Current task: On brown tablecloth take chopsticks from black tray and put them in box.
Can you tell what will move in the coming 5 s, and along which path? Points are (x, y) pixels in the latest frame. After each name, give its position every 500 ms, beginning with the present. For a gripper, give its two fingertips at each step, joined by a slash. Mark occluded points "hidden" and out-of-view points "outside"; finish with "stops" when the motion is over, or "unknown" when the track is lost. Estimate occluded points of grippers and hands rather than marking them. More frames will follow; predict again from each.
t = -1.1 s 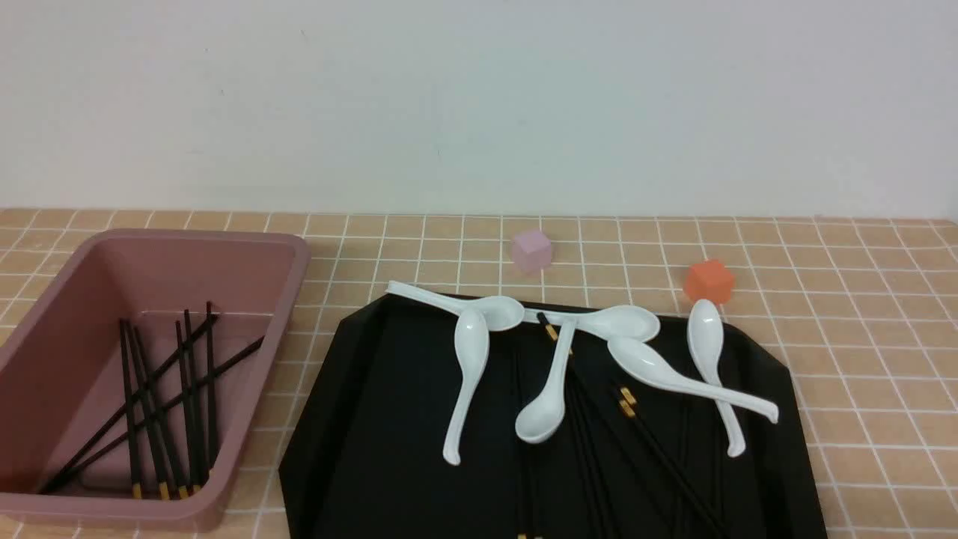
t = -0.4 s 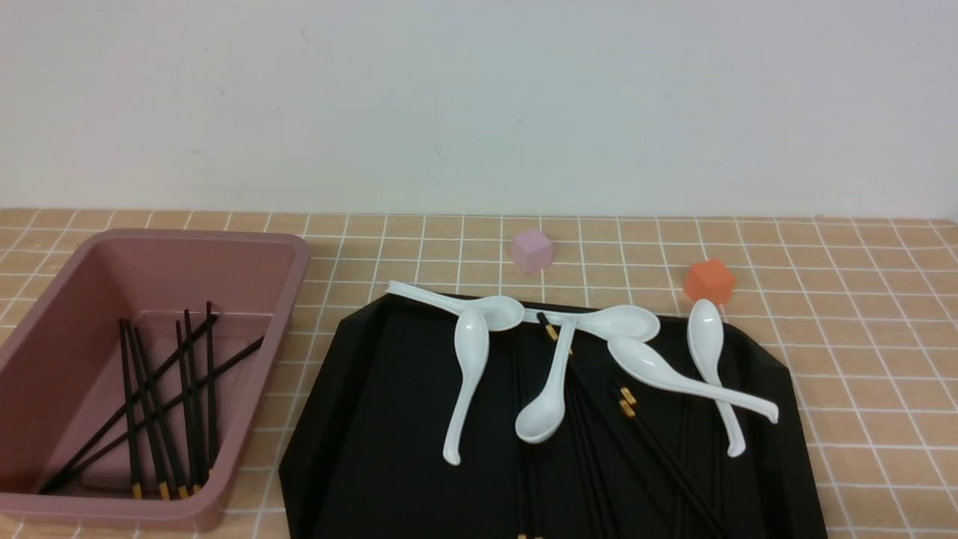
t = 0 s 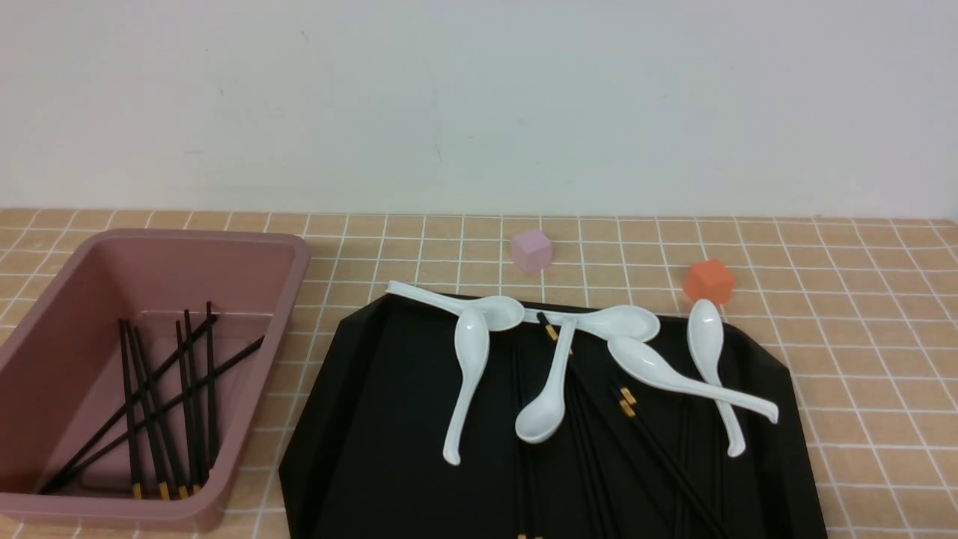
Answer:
pair of black chopsticks with gold bands: (522, 442) (522, 442) (522, 442) (522, 442) (522, 442) (522, 442) (522, 442) (522, 442) (521, 442) (486, 411) (423, 354)
robot's left gripper: outside outside (15, 495)/outside outside (255, 458)/(255, 458) (423, 506)/(432, 505) (482, 523)/(529, 519) (507, 525)/(552, 519) (510, 531)/(542, 528) (518, 534)/(534, 532) (513, 482)/(532, 479)

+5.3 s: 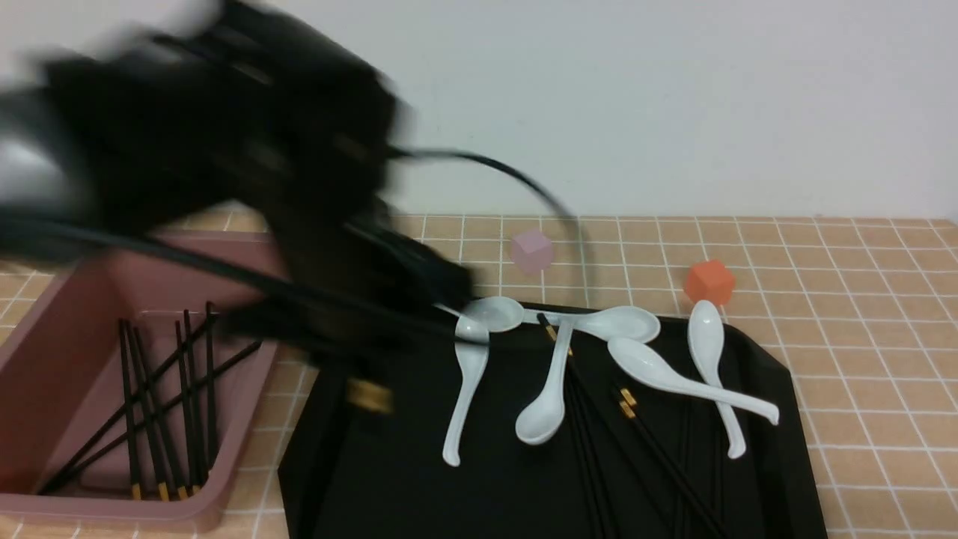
pair of black chopsticks with gold bands: (382, 316) (72, 332) (113, 386) (126, 405) stops
robot's left gripper: (365, 371)/(386, 366) (52, 383)/(75, 378) (115, 394)/(145, 392) (53, 374)/(68, 372) (6, 425)/(6, 425) outside outside outside outside stops

